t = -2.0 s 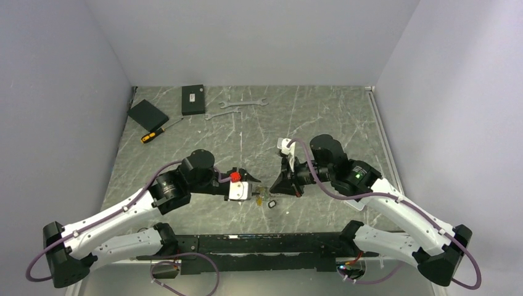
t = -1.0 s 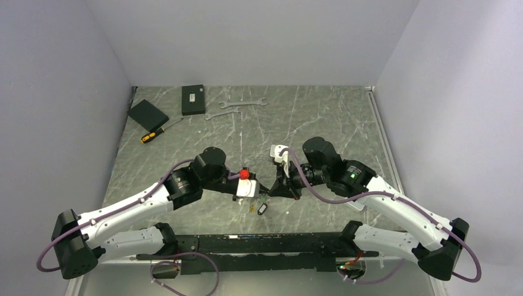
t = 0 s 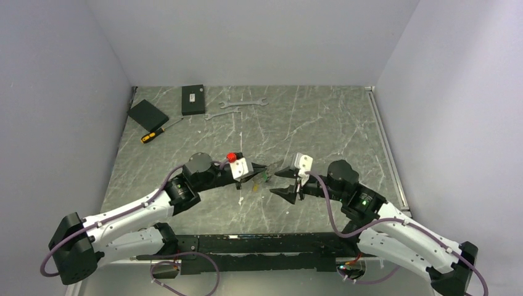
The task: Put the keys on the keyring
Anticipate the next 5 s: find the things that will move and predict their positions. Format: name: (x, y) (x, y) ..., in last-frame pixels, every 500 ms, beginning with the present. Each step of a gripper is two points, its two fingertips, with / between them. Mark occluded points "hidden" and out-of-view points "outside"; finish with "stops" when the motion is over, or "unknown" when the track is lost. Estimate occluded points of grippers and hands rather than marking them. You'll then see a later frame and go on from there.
large flat metal keyring: (261, 178) (261, 178) (261, 178) (261, 178) (261, 180) (259, 177) (257, 172) (261, 171) (264, 169) stops
key with green tag: (266, 175) (266, 175) (266, 176) (267, 176) (264, 174) (260, 171) (258, 167) (259, 164) stops
key with black tag: (269, 179) (266, 181) (266, 183) (266, 184) (267, 192) (266, 189) (263, 182) stops
robot's left gripper: (266, 168)/(266, 168) (266, 165)/(266, 165) (266, 166)/(266, 166) (266, 166)/(266, 166) (266, 165)/(266, 165) (263, 165)/(263, 167) (247, 162)/(251, 173) (256, 171)/(261, 182) (258, 163)/(263, 173) stops
robot's right gripper: (270, 189)/(275, 173) (269, 175)/(272, 166) (267, 171)/(270, 164) (266, 169)/(268, 164) (266, 166)/(267, 165) (265, 167)/(265, 166) (259, 156)/(260, 156) (259, 155)/(259, 155) (261, 154)/(261, 154) (264, 152)/(264, 152) (262, 150)/(263, 150)

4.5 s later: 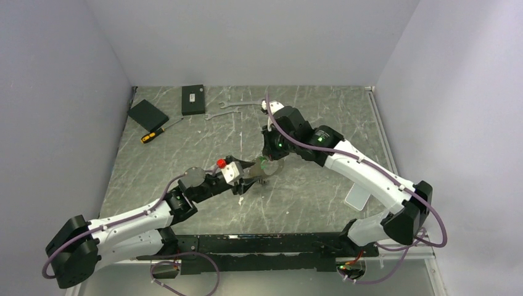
large flat metal keyring: (266, 167) (265, 166) (264, 165) (263, 164) (262, 164) (260, 165) (259, 166) (259, 167) (258, 169) stops
key with green tag: (263, 162) (262, 161) (260, 160) (259, 159) (255, 159) (250, 161) (248, 163) (247, 162) (247, 160) stops
robot's left gripper: (255, 164)/(261, 176) (257, 164)/(263, 175) (256, 162)/(262, 172) (259, 159)/(263, 166) (260, 161)/(260, 161) (254, 161)/(254, 161) stops

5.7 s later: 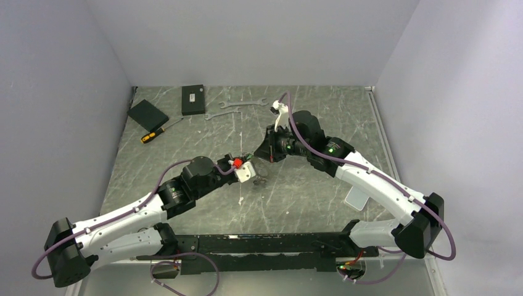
large flat metal keyring: (257, 170) (255, 168) (253, 166) (247, 166) (238, 173) (241, 178) (245, 179) (248, 179) (248, 178) (247, 173) (247, 170)
key with green tag: (248, 156) (246, 157) (243, 158) (241, 157) (238, 153) (239, 154) (241, 158) (241, 159) (239, 153) (237, 146) (238, 144)
key with yellow tag: hidden hidden hidden hidden hidden hidden (261, 193) (261, 191) (259, 189) (254, 181) (257, 180)
key with black tag: (257, 182) (256, 181) (256, 180) (255, 180) hidden (244, 206) (240, 201) (239, 205) (241, 205) (243, 200) (245, 197)
robot's left gripper: (249, 157)/(249, 157) (253, 162)/(253, 162) (248, 159)/(248, 159) (239, 158)/(239, 158) (237, 152)/(237, 152) (237, 149)/(237, 149) (240, 157)/(240, 157) (244, 160)/(244, 160) (241, 157)/(241, 157) (242, 148)/(242, 148) (243, 144)/(243, 144)
robot's right gripper: (255, 153)/(255, 153) (253, 152)/(253, 152) (254, 151)/(255, 151) (252, 155)/(252, 155) (246, 158)/(258, 148) (258, 162)/(269, 149) (255, 157)/(265, 142) (244, 155)/(254, 141) (240, 152)/(250, 138) (246, 192)/(245, 173) (245, 177)/(248, 159)

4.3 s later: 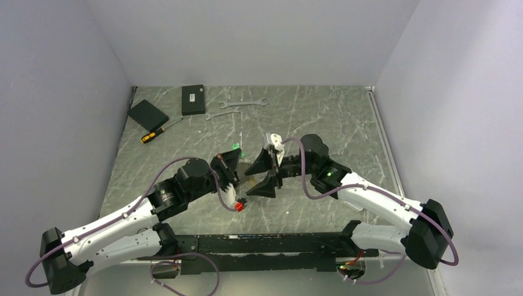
large flat metal keyring: (247, 173) (247, 171) (248, 168) (248, 168) (248, 168) (249, 173) (253, 163) (256, 157) stops
key with green tag: (237, 147) (238, 145) (239, 142) (239, 143) (239, 142) hidden hidden hidden (273, 133) stops
key with yellow tag: (253, 182) (256, 181) (259, 180) (259, 177) (261, 177) (254, 178) (260, 172) (265, 169) stops
key with black tag: (243, 201) (244, 198) (246, 195) (246, 195) (246, 194) (240, 200) (239, 190) (239, 181) (239, 175) stops
robot's left gripper: (240, 151)/(240, 151) (243, 145)/(243, 145) (243, 146)/(243, 146) (244, 147)/(244, 147) (243, 146)/(243, 146) (243, 138)/(237, 152) (221, 126)/(225, 148) (225, 129)/(234, 147) (225, 126)/(237, 143) (216, 122)/(236, 138) (205, 118)/(226, 132)
robot's right gripper: (246, 192)/(245, 173) (244, 181)/(246, 162) (246, 170)/(250, 154) (243, 164)/(248, 152) (243, 155)/(244, 154) (243, 157)/(243, 157) (256, 138)/(257, 138) (267, 131)/(268, 131) (264, 129)/(281, 128) (281, 131)/(302, 131) (281, 138)/(302, 138)

